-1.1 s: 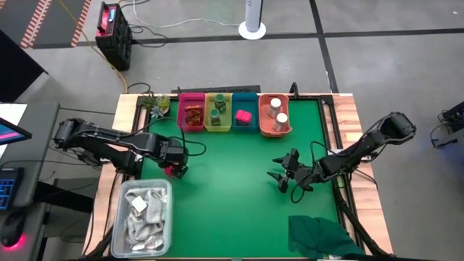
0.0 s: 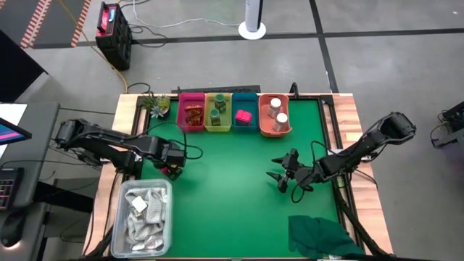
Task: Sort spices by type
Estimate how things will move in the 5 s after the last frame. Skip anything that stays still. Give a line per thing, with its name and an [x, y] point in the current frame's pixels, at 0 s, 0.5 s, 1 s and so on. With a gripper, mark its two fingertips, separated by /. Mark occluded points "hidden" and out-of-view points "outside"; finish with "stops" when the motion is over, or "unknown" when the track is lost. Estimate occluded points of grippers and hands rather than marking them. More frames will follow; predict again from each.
pink spice box: [167, 170] [197, 156] [227, 141] [233, 129] [240, 116] [246, 104] [243, 104] stops
robot's left gripper: [162, 161]/[171, 170] [176, 159]/[182, 165] [224, 137]/[227, 146] [246, 105]/[248, 114] [247, 92]/[248, 101] [243, 96]/[245, 105] [241, 98]/[243, 108] [250, 91]/[251, 102] [233, 121]/[234, 131] [208, 141]/[209, 151] [194, 155]/[194, 163]
robot's right gripper: [267, 173]/[272, 161] [266, 171]/[271, 160] [266, 171]/[271, 160] [266, 172]/[272, 161] [266, 172]/[271, 161] [266, 172]/[271, 161] [266, 172]/[271, 161] [275, 166]/[281, 155] [286, 151]/[290, 140] [298, 134]/[303, 123] [303, 127]/[308, 118]

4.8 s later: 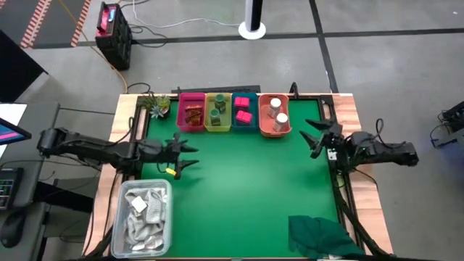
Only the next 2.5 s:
robot's left gripper: [199, 150]/[200, 160] [187, 159]/[186, 166] [181, 156]/[180, 164] [182, 162]/[181, 169] stops

